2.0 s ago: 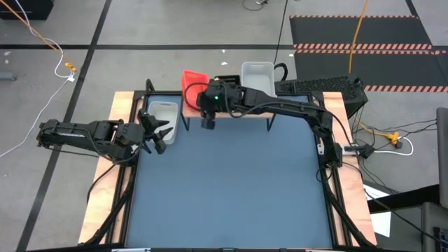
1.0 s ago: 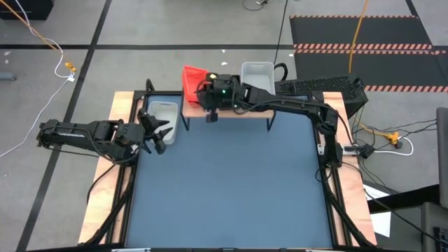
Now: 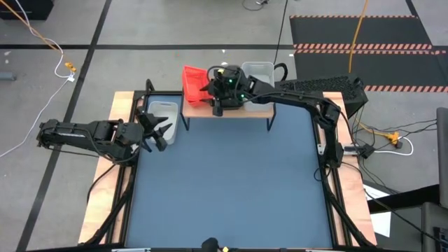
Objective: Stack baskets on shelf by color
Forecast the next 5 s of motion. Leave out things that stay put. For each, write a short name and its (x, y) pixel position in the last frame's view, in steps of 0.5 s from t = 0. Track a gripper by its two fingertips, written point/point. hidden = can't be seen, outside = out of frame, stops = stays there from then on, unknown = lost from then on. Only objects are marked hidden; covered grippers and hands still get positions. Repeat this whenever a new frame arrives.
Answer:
red plastic basket: (197, 85) (197, 85) (199, 81) (197, 93) stops
robot's left gripper: (168, 119)/(172, 124) (168, 117)/(172, 122) (168, 117)/(172, 122) (168, 117)/(172, 122) (168, 117)/(172, 122) (168, 117)/(172, 122) (170, 117)/(173, 122) (170, 117)/(174, 122) (166, 118)/(170, 123) (155, 113)/(160, 117) (154, 112)/(159, 116)
robot's right gripper: (199, 99)/(200, 89) (199, 97)/(199, 96) (200, 92)/(200, 92) (200, 101)/(200, 99) (193, 118)/(193, 114) (199, 123)/(199, 120) (201, 115)/(202, 112) (190, 118)/(190, 115) (175, 148)/(175, 139) (163, 144)/(163, 133) (168, 144)/(167, 139)

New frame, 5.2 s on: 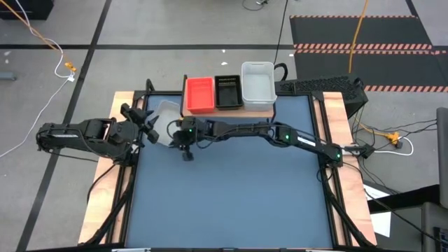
white plastic basket: (166, 124) (186, 148) (200, 151) (200, 151) (219, 126) (243, 96) (261, 73) (259, 80) (258, 85) stops
robot's left gripper: (154, 112)/(159, 116) (154, 114)/(159, 118) (154, 114)/(158, 118) (154, 115)/(159, 118) (156, 116)/(161, 120) (156, 116)/(161, 120) (161, 116)/(166, 120) (171, 119)/(175, 124) (172, 120)/(176, 125) (175, 121)/(178, 127) (180, 131)/(181, 137)
robot's right gripper: (169, 147)/(169, 145) (192, 163)/(192, 163) (198, 169)/(197, 163) (205, 171)/(204, 164) (215, 174)/(215, 174) (248, 151)/(248, 151) (265, 95)/(265, 95) (265, 99)/(265, 99) (267, 99)/(267, 93) (255, 114)/(256, 106) (248, 149)/(248, 144)

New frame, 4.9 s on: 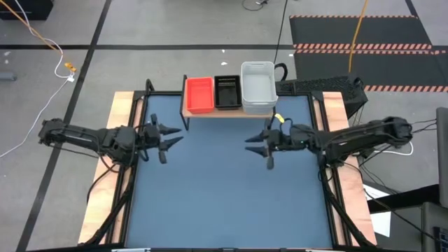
robot's left gripper: (181, 131)/(183, 137) (173, 129)/(175, 135) (171, 134)/(173, 140) (174, 139)/(175, 145) (177, 147)/(177, 147) (176, 139)/(176, 140) stops
robot's right gripper: (244, 147)/(244, 142) (272, 154)/(271, 150) (281, 159)/(280, 155) stops

